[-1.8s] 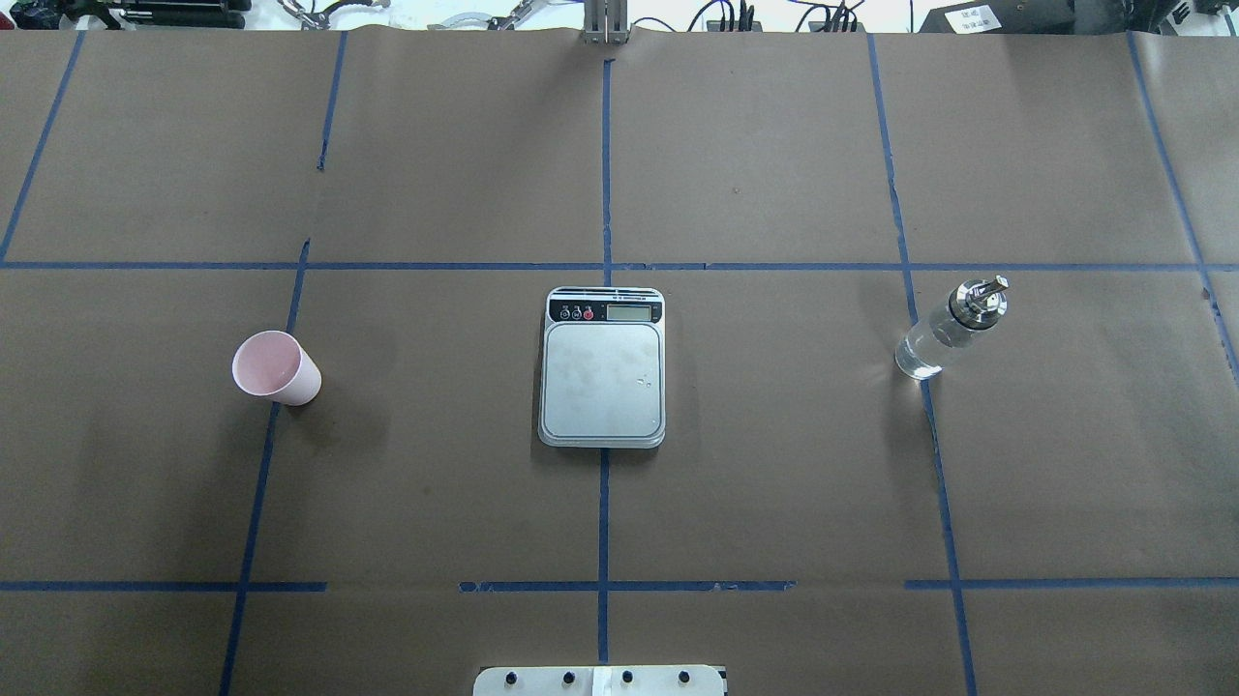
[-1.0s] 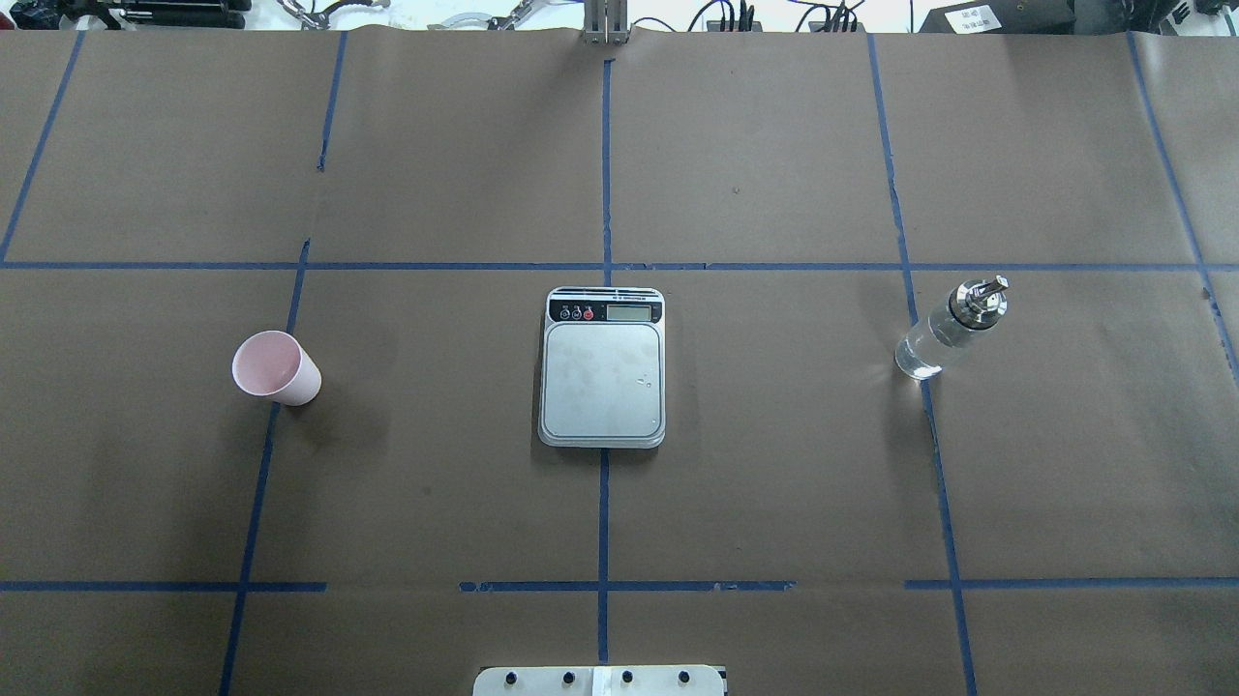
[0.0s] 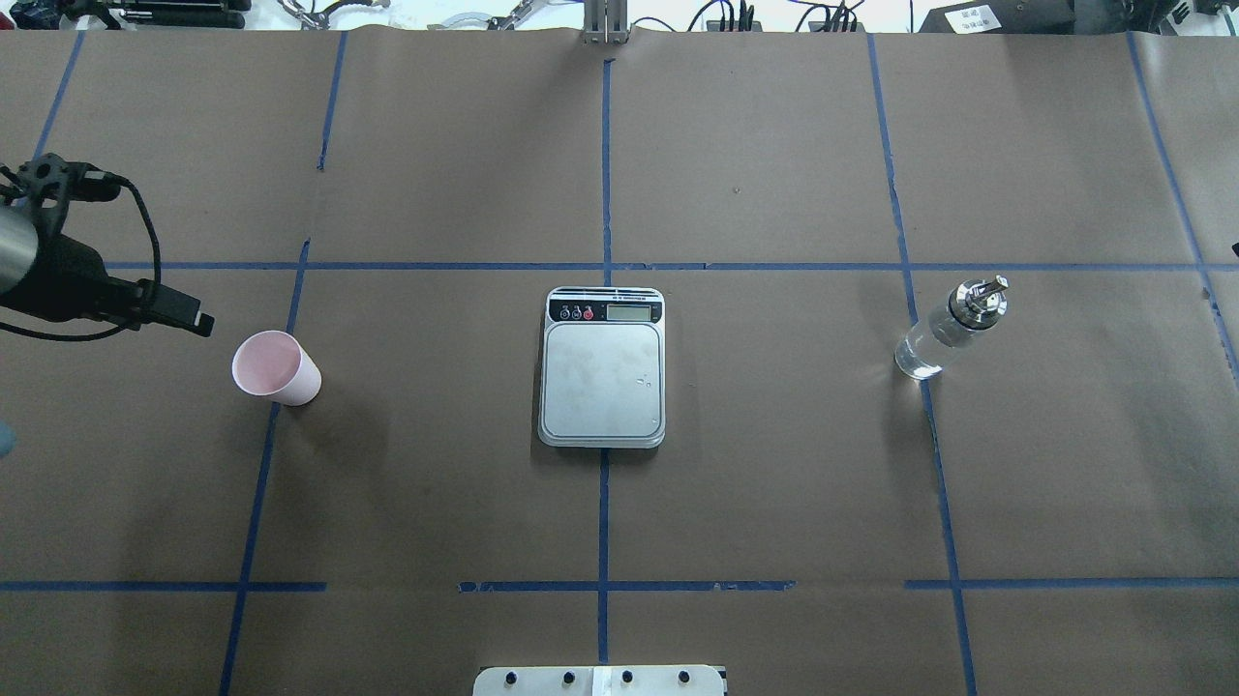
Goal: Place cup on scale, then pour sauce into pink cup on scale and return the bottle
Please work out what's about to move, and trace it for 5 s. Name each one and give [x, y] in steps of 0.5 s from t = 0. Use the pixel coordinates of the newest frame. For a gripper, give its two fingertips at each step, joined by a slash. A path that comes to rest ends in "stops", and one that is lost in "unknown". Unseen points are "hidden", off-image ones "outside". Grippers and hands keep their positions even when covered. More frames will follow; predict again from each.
pink cup: [277, 367] [282, 367] [287, 366] [292, 365] [429, 357] [563, 348] [593, 354] [602, 362] stops
robot's left gripper: [142, 324]/[207, 330] [193, 345]/[260, 350] [218, 369]/[270, 374] [264, 369]/[266, 369] [437, 348]/[440, 347] [541, 356]/[543, 355] [563, 365]/[565, 364] [570, 373]/[572, 372] [570, 373]/[572, 372] [566, 375]/[581, 371] [544, 354]/[600, 339]
robot's right gripper: outside [1234, 259]/outside [1232, 261]/outside [1228, 260]/outside [1222, 258]/outside [1217, 264]/outside [1212, 269]/outside [1211, 271]/outside [1209, 274]/outside [1199, 278]/outside [1168, 287]/[1217, 267]

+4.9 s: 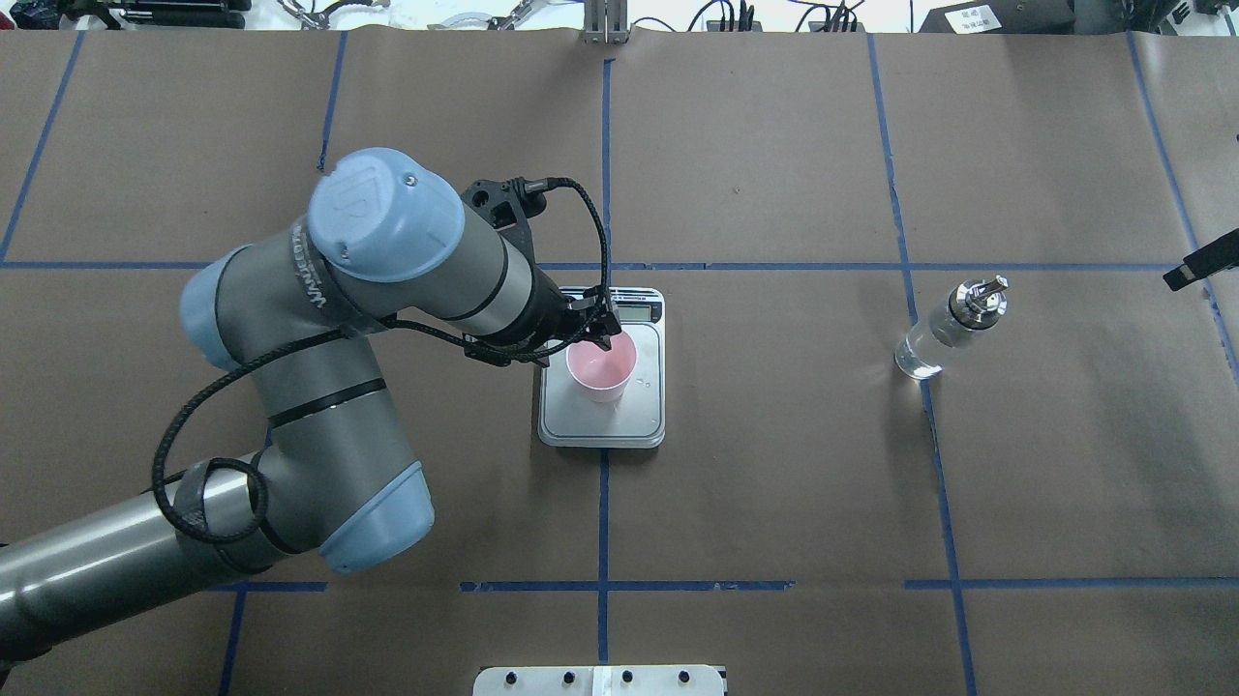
robot's left gripper: [547, 359]/[602, 344] [517, 324]/[574, 306] [509, 316]/[566, 296] stops
robot's right gripper: [1171, 285]/[1221, 265] [1120, 343]/[1163, 324] [1040, 390]/[1079, 376] [915, 419]/[963, 409] [928, 400]/[986, 392] [940, 372]/[1005, 365] [937, 356]/[1006, 350] [918, 345]/[989, 339] [916, 346]/[987, 339] [912, 346]/[979, 340] [908, 338]/[974, 332]

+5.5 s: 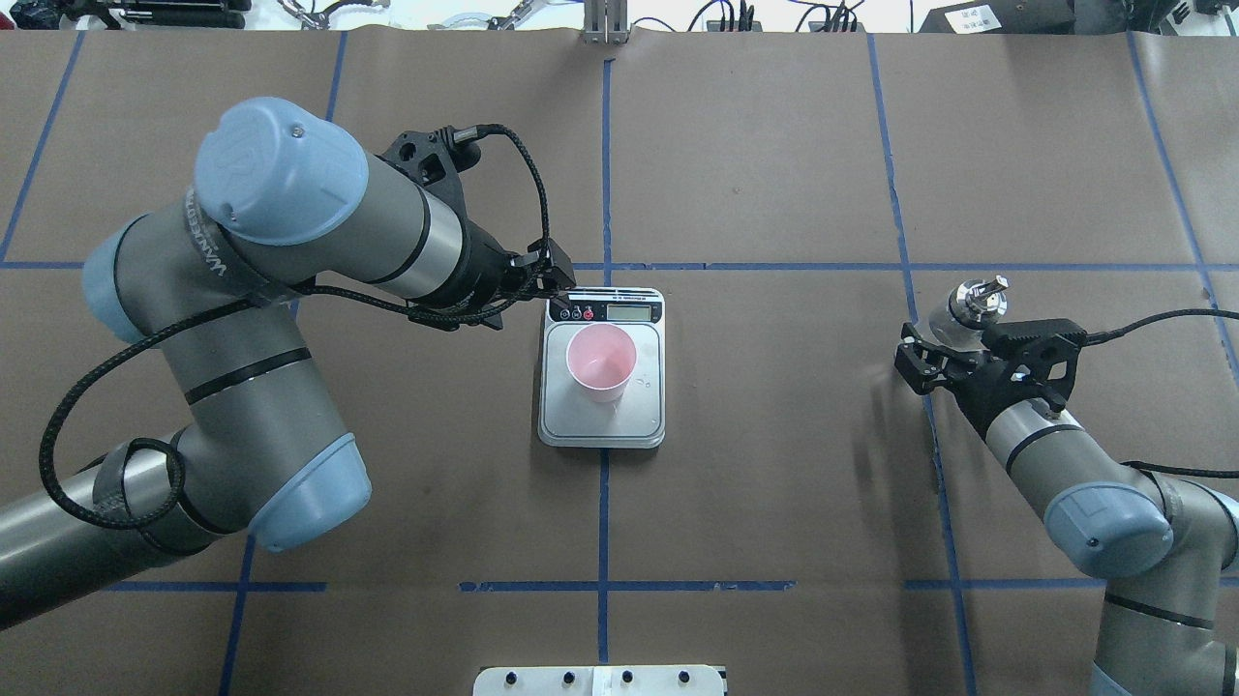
clear glass bottle with metal spout: [949, 333] [943, 327] [922, 311] [861, 279] [809, 266] [778, 278] [761, 287] [758, 292] [755, 298] [748, 295] [746, 291]
robot's left gripper: [501, 319]/[562, 298] [501, 318]/[562, 298] [501, 317]/[562, 296] [448, 314]/[510, 294] [384, 313]/[445, 295] stops
robot's right gripper: [907, 328]/[972, 323] [910, 318]/[965, 314] [895, 298]/[947, 290] [838, 261]/[894, 247] [782, 259]/[836, 239] [751, 277]/[801, 252] [731, 292]/[785, 266] [734, 295]/[786, 267] [733, 301]/[773, 263] [730, 298]/[759, 259] [733, 294]/[754, 256]

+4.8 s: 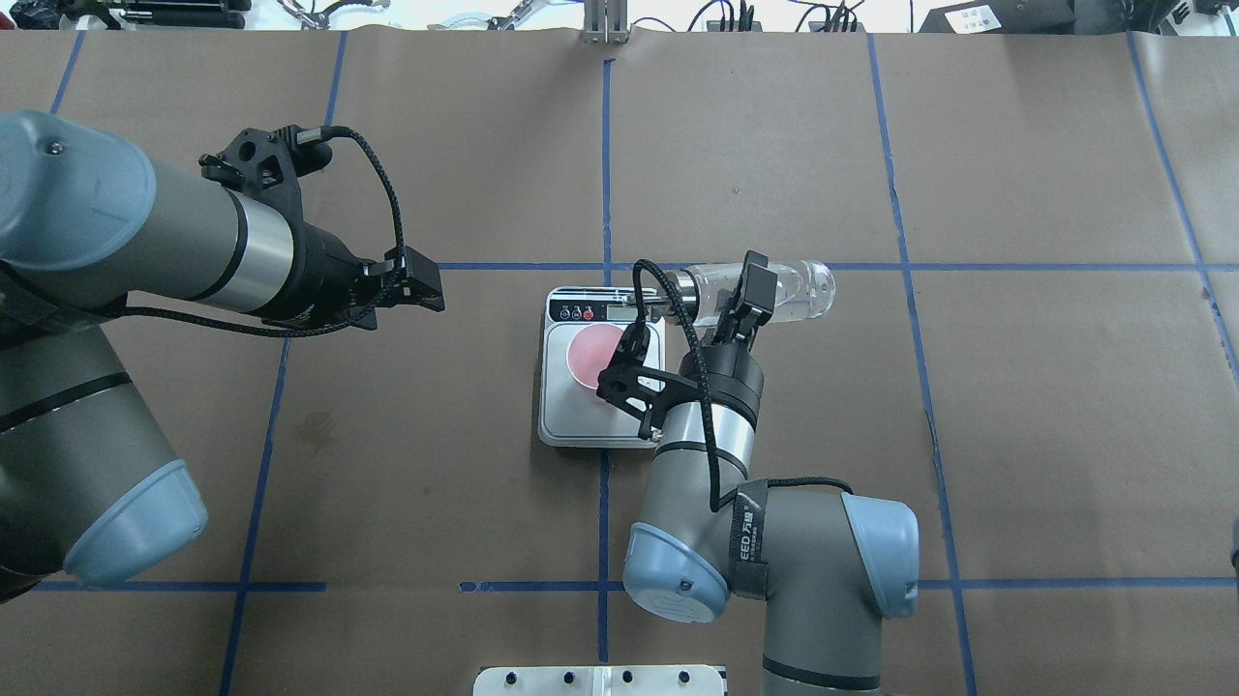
clear glass bottle with metal spout: [747, 292] [745, 290] [740, 289] [738, 286] [739, 283] [743, 281] [747, 279] [752, 277] [750, 303] [746, 334] [803, 333]
robot's right gripper: [732, 295]/[756, 257] [735, 292]/[750, 252] [731, 291]/[739, 252] [731, 290]/[735, 252] [734, 288]/[734, 250] [738, 285]/[736, 248] [744, 286]/[740, 249] [745, 280]/[745, 244] [748, 291]/[772, 256] [725, 324]/[774, 301] [750, 334]/[806, 325]

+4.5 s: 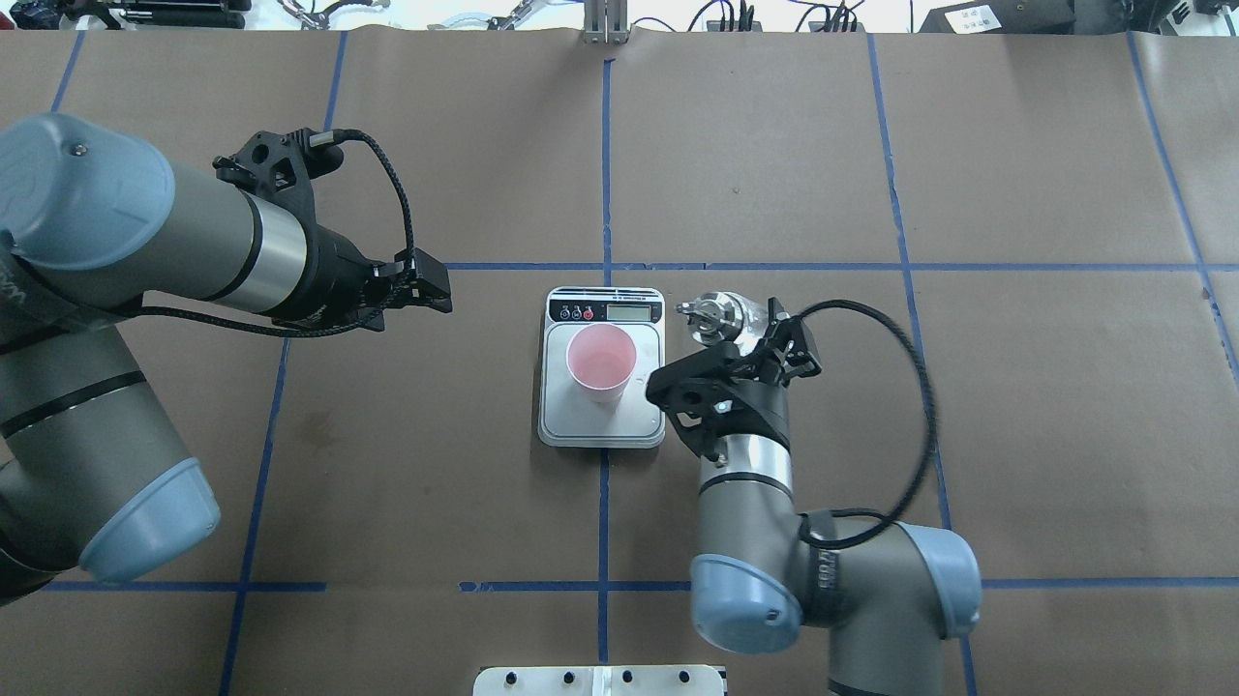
clear glass bottle with metal spout: [745, 336] [806, 333] [867, 330] [904, 330] [919, 333] stops
robot's left gripper: [384, 320]/[445, 303] [384, 320]/[445, 303] [385, 319]/[446, 302] [385, 317]/[447, 300] [385, 316]/[446, 299] [373, 315]/[434, 298] [348, 311]/[410, 298] stops
robot's right gripper: [724, 326]/[774, 304] [753, 333]/[809, 325] [822, 307]/[875, 312] [883, 307]/[935, 313] [901, 312]/[953, 318] [900, 314]/[952, 320] [900, 317]/[952, 322] [898, 321]/[949, 326] [886, 328]/[956, 335] [882, 349]/[956, 355] [910, 408]/[986, 409]

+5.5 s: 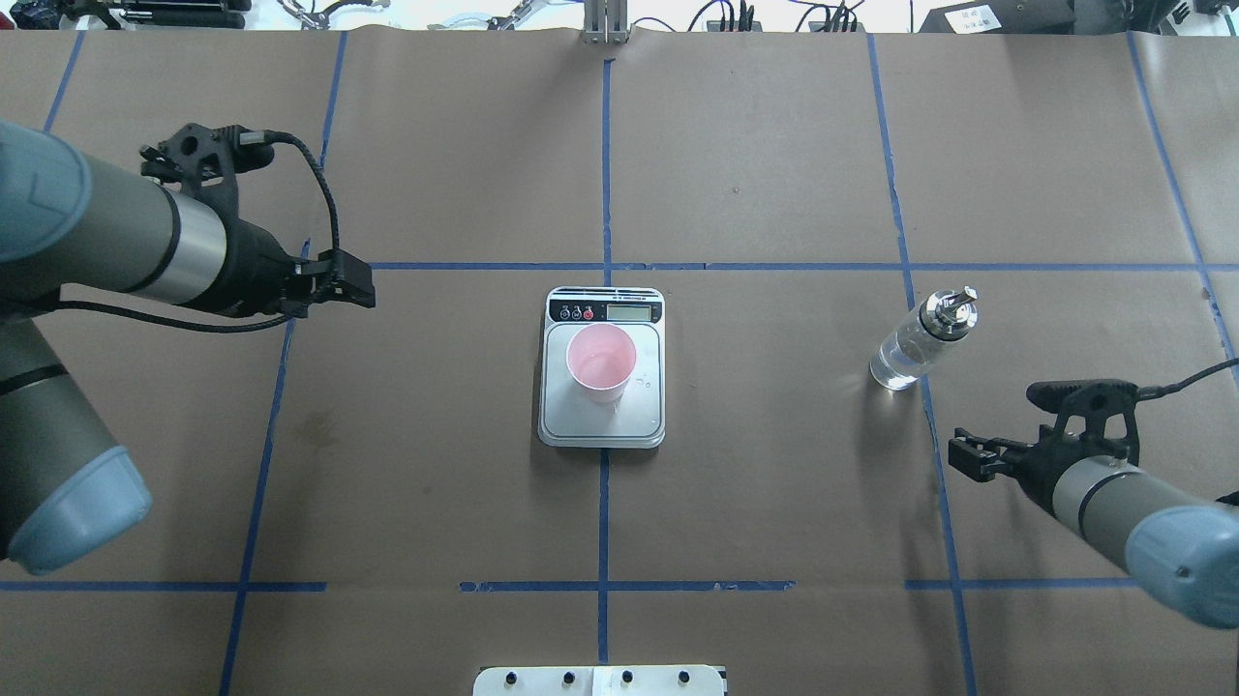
robot's left gripper: [310, 307]/[371, 298] [205, 256]/[270, 259] [61, 198]/[128, 215] outside outside outside outside outside outside stops
robot's right gripper: [958, 435]/[1036, 432] [1029, 401]/[1109, 389] [1134, 320]/[1211, 298] [1222, 212]/outside outside outside outside outside outside outside outside

